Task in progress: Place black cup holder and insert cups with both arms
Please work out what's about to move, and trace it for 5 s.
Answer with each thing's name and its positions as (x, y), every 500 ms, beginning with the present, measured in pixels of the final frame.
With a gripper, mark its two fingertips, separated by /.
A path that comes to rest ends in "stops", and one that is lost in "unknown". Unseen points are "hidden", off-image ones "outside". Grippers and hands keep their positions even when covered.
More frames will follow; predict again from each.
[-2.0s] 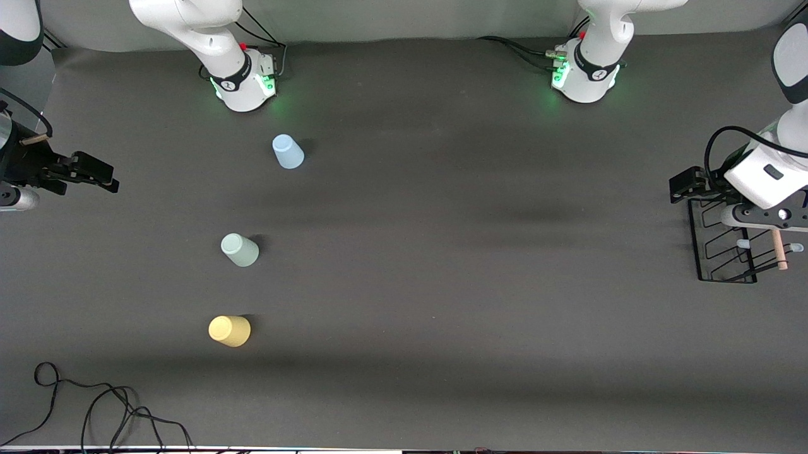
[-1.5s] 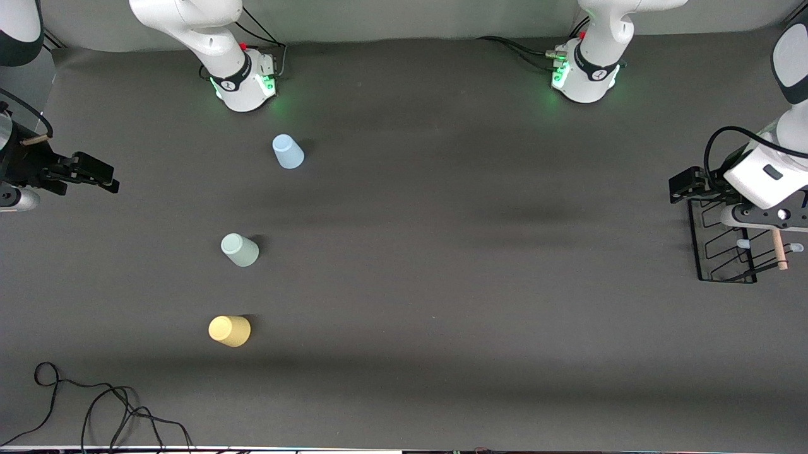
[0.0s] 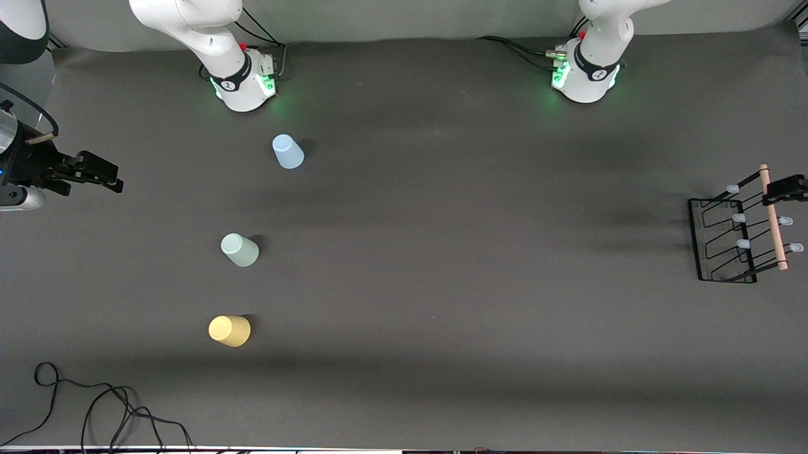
black wire cup holder with wooden handle: (741, 232) (742, 232) (744, 233) (736, 233) (699, 231) (662, 230) (558, 224) (475, 219) (408, 214) (382, 215) (380, 216)
robot's left gripper: (766, 201)/outside (772, 222)/outside (756, 230)/(787, 236) (767, 233)/(775, 235) (766, 227)/(773, 229) (694, 230)/(702, 230) (567, 222)/(575, 222) (463, 211)/(470, 211) (394, 200)/(401, 201) (366, 200)/(378, 201) (372, 204)/(412, 202)
robot's right gripper: (72, 191)/(120, 189) (71, 191)/(119, 189) (70, 191)/(119, 189) (70, 191)/(118, 189) (69, 191)/(117, 189) (69, 191)/(117, 189) (69, 192)/(117, 190) (71, 195)/(119, 193) (101, 201)/(149, 196) (136, 211)/(181, 206) (189, 237)/(226, 234)

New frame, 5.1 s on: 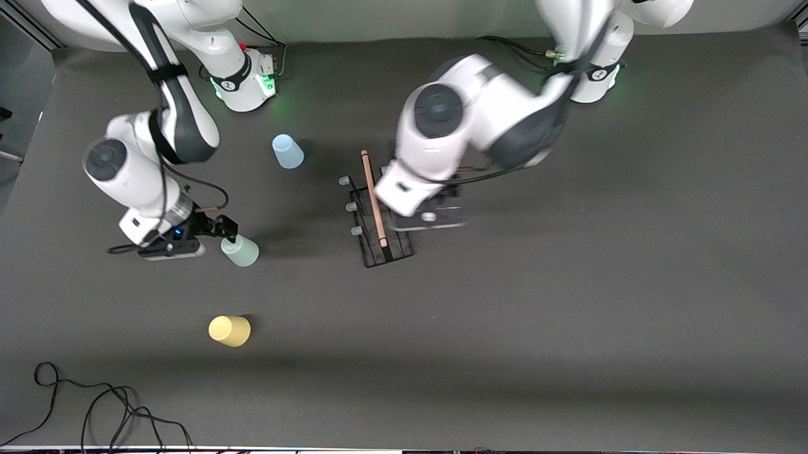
pale green cup: (240, 250) (240, 250) (233, 249) (235, 220) (244, 175) (270, 154) (316, 163) (337, 172) (342, 181) (347, 190) (347, 190)
robot's left gripper: (397, 204)/(439, 200) (573, 191)/(625, 188) (683, 201)/(735, 198) (671, 208)/(720, 208) (675, 205)/(727, 209) stops
robot's right gripper: (197, 243)/(232, 240) (214, 250)/(247, 247) (221, 249)/(244, 247) (172, 225)/(200, 223) (158, 164)/(188, 169) (272, 132)/(296, 147) (316, 144)/(338, 159) (328, 164)/(347, 179) (334, 176)/(353, 190) (329, 170)/(355, 192) (275, 155)/(309, 179)

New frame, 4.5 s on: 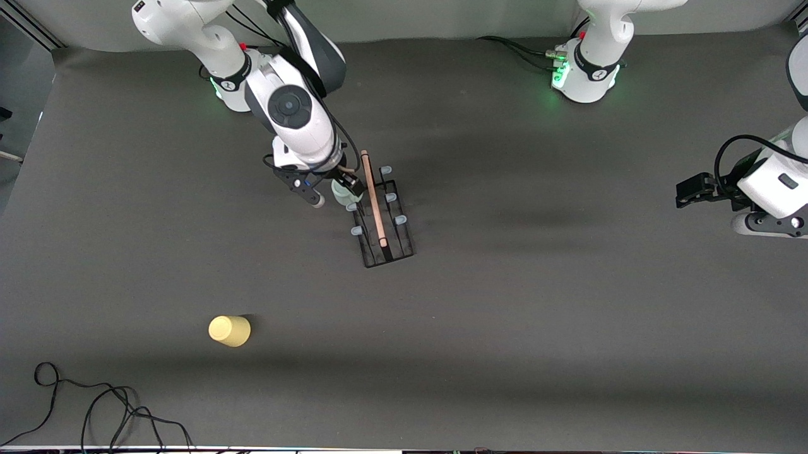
yellow cup: (230, 330) (230, 330) (230, 330) (230, 330) (230, 330) (230, 330) (224, 325) (190, 297) (206, 264) (303, 224) (339, 226)
robot's right gripper: (329, 170)/(355, 192) (276, 155)/(310, 179) (160, 209)/(203, 215) (120, 284)/(166, 285) (169, 326)/(210, 327) (205, 332)/(239, 335) (209, 328)/(240, 329) (190, 318)/(217, 317) (157, 250)/(187, 252) (286, 209)/(312, 223) (332, 217)/(355, 233)

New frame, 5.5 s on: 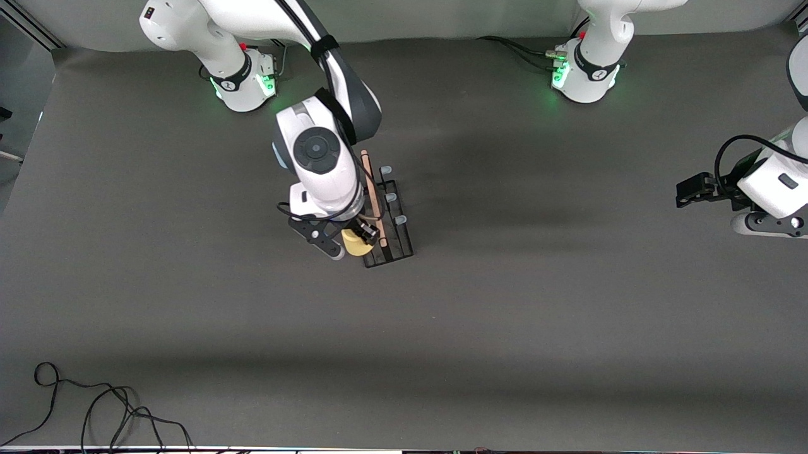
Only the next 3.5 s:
robot's right gripper: (346, 226)/(367, 241) (348, 233)/(369, 250) (332, 209)/(363, 233) (265, 172)/(304, 194) (164, 174)/(209, 187) (87, 184)/(134, 187) (70, 189)/(116, 189) (63, 192)/(110, 189)

